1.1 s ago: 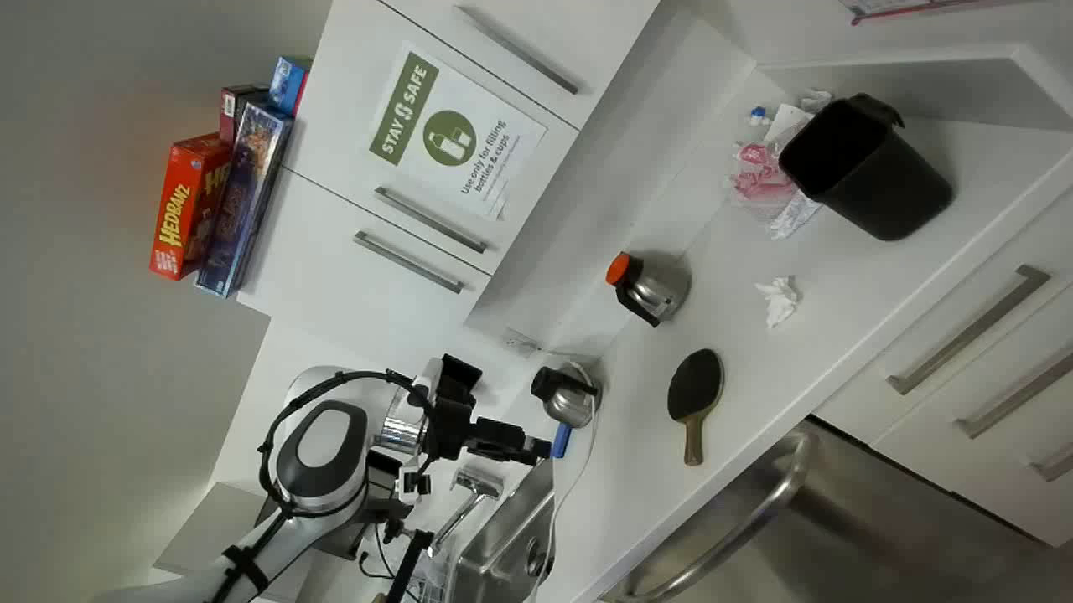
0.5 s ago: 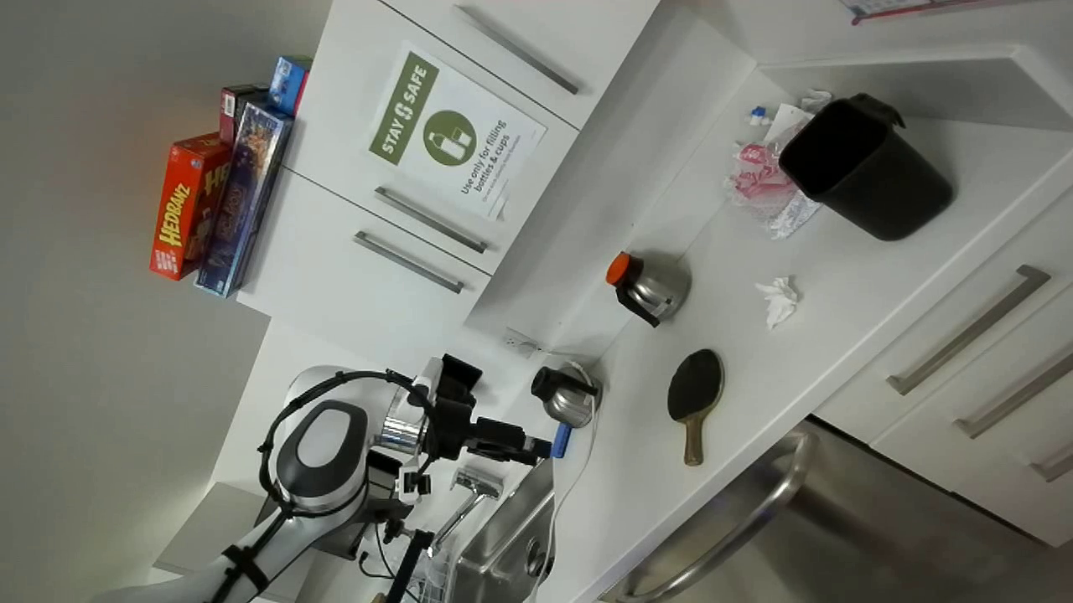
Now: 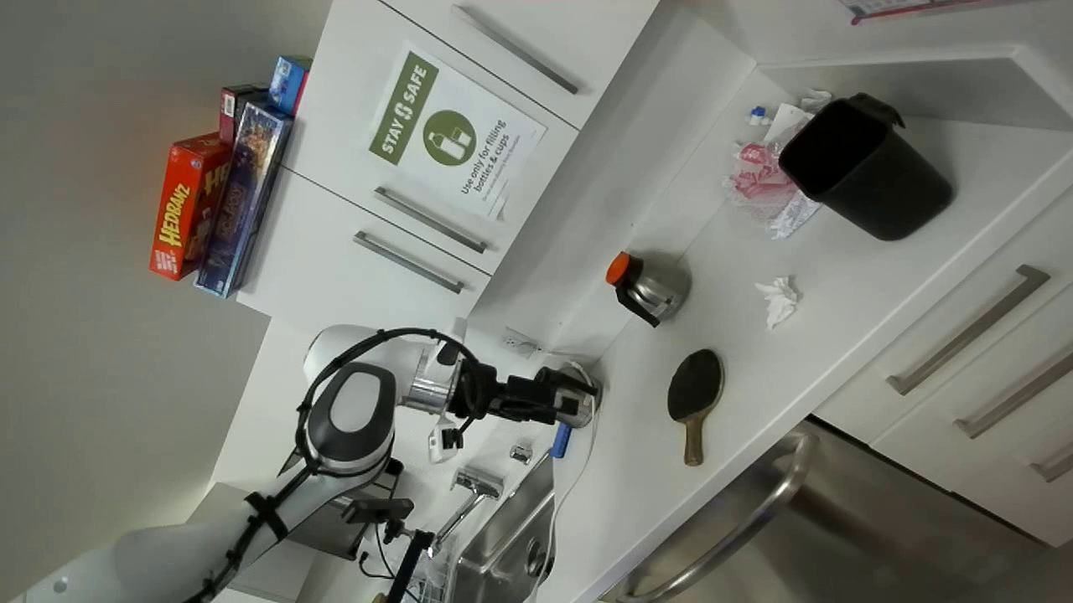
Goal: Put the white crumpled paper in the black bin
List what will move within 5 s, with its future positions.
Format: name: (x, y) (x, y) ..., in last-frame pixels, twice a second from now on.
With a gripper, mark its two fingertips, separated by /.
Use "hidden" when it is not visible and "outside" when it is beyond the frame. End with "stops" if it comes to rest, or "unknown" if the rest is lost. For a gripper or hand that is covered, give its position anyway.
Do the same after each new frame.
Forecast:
gripper: (576, 406)/(555, 417) (624, 347)/(595, 366) (630, 342)/(600, 361) (664, 327)/(633, 344) (721, 293)/(688, 312) (752, 278)/(717, 298) (767, 278)/(732, 295) (775, 280)/(739, 297) stops

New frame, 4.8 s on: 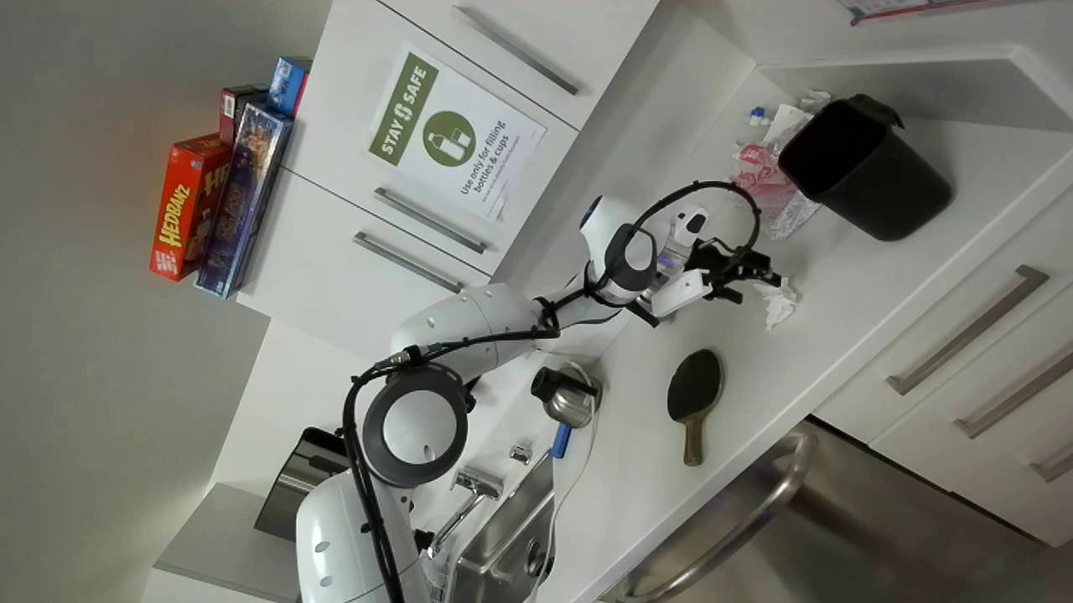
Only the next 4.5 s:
white crumpled paper: (778, 301) (778, 301) (771, 305) (760, 304) (766, 272) (768, 200) (794, 166) (823, 157) hidden hidden
gripper: (778, 281)/(742, 298) (780, 268)/(745, 287) (793, 292)/(763, 308) (778, 299)/(768, 304) (784, 275)/(782, 277) (781, 194)/(779, 195) (804, 149)/(801, 150) (840, 145)/(823, 152) (835, 136)/(795, 151) (771, 162)/(737, 179)

